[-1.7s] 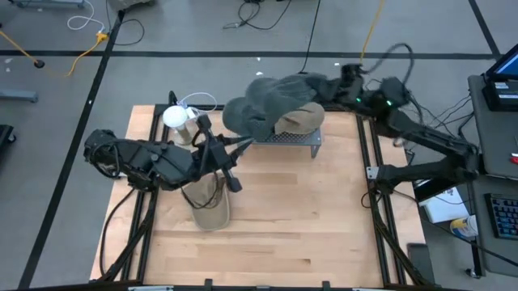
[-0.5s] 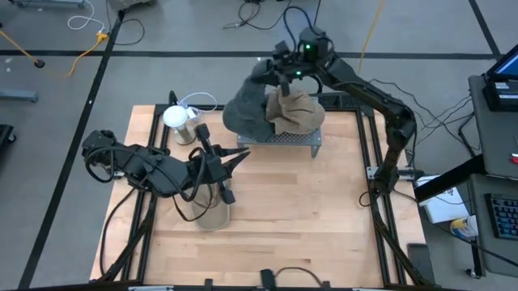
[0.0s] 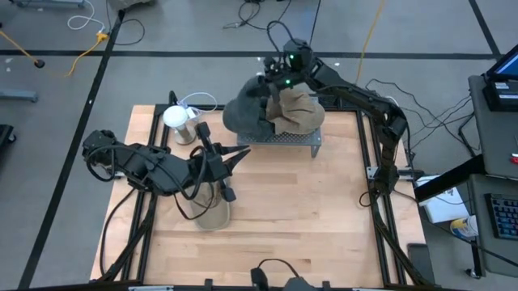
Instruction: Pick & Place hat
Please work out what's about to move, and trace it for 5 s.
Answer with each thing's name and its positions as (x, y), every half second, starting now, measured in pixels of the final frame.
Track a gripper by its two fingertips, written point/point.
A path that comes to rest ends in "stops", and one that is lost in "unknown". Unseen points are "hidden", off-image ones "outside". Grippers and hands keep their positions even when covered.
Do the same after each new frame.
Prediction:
robot's left gripper: (249, 146)/(250, 148) (249, 146)/(250, 148) (249, 146)/(250, 148) (249, 146)/(250, 148) (255, 157)/(256, 160) (255, 157)/(255, 159) (249, 156)/(249, 158) (235, 163)/(236, 165) (201, 190)/(208, 192) (186, 206)/(202, 207) (178, 220)/(194, 217)
robot's right gripper: (246, 92)/(246, 92) (257, 98)/(257, 98) (263, 102)/(263, 102) (263, 99)/(264, 98) (266, 98)/(268, 96) (272, 98)/(278, 94) (294, 105)/(299, 99) (307, 105)/(311, 100) (302, 106)/(305, 100) stops

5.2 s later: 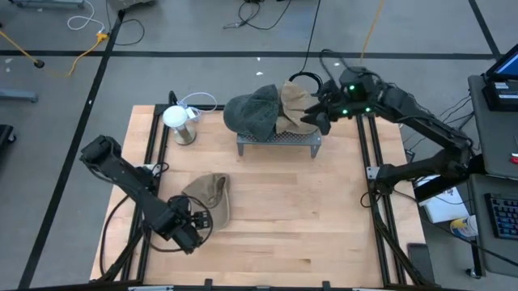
beige baseball cap: (208, 201) (208, 201) (213, 199) (227, 198) (239, 196) (222, 171) (195, 148) (213, 154) (262, 159) (295, 158) (293, 153)
robot's left gripper: (181, 222)/(196, 220) (188, 219)/(202, 217) (200, 212)/(208, 210) (210, 208)/(210, 208) (216, 202)/(216, 202) (212, 182)/(212, 182) (186, 152)/(186, 152) (208, 149)/(208, 149) (253, 149)/(253, 149) (284, 148)/(284, 148) (288, 142)/(288, 142)
robot's right gripper: (300, 118)/(304, 111) (296, 128)/(299, 121) (309, 121)/(310, 113) (316, 118)/(316, 112) (316, 128)/(315, 129) (312, 150)/(312, 152) (290, 157)/(283, 164) (285, 160)/(276, 166) (303, 158)/(290, 164) (325, 157)/(309, 163) (321, 162)/(320, 163)

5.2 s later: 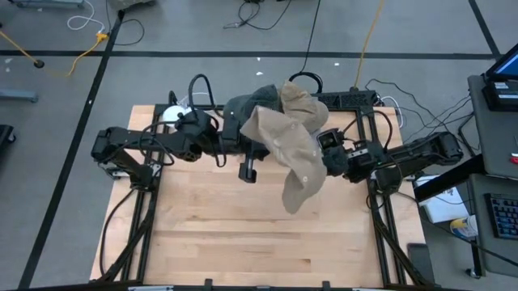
beige baseball cap: (288, 151) (286, 139) (284, 126) (289, 109) (301, 100) (307, 100) (305, 103) stops
robot's left gripper: (289, 140)/(288, 142) (279, 157)/(272, 174) (241, 166)/(232, 181) (227, 166)/(217, 181) (231, 155)/(226, 170) (232, 147)/(229, 163) (233, 141)/(231, 157) stops
robot's right gripper: (322, 162)/(321, 162) (334, 145)/(334, 145) (321, 133)/(321, 133) (321, 112)/(321, 112) (332, 100)/(332, 101) (332, 100)/(332, 100) (327, 105)/(327, 105) (325, 108)/(325, 108) (323, 107)/(323, 108) (324, 104)/(322, 108) (324, 108)/(323, 112)

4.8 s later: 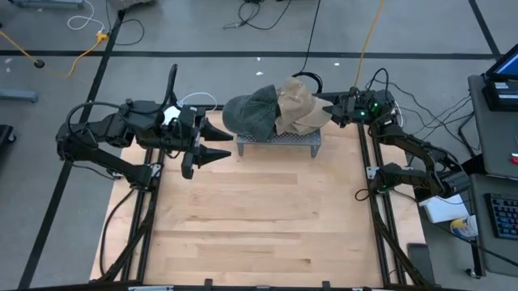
robot's left gripper: (233, 139)/(231, 153) (233, 140)/(231, 155) (233, 135)/(232, 149) (225, 129)/(227, 143) (225, 127)/(227, 140) (224, 130)/(226, 143) (208, 125)/(210, 139) (206, 143)/(207, 155) (204, 151)/(204, 162) (204, 155)/(204, 166) (202, 155)/(202, 166)
robot's right gripper: (323, 106)/(322, 111) (327, 109)/(327, 112) (337, 113)/(337, 116) (341, 117)/(341, 119) (325, 127)/(324, 126) (307, 147)/(305, 144) (305, 156)/(303, 147) (306, 161)/(306, 152) (310, 161)/(310, 151) (321, 168)/(319, 158) (320, 164)/(320, 155)

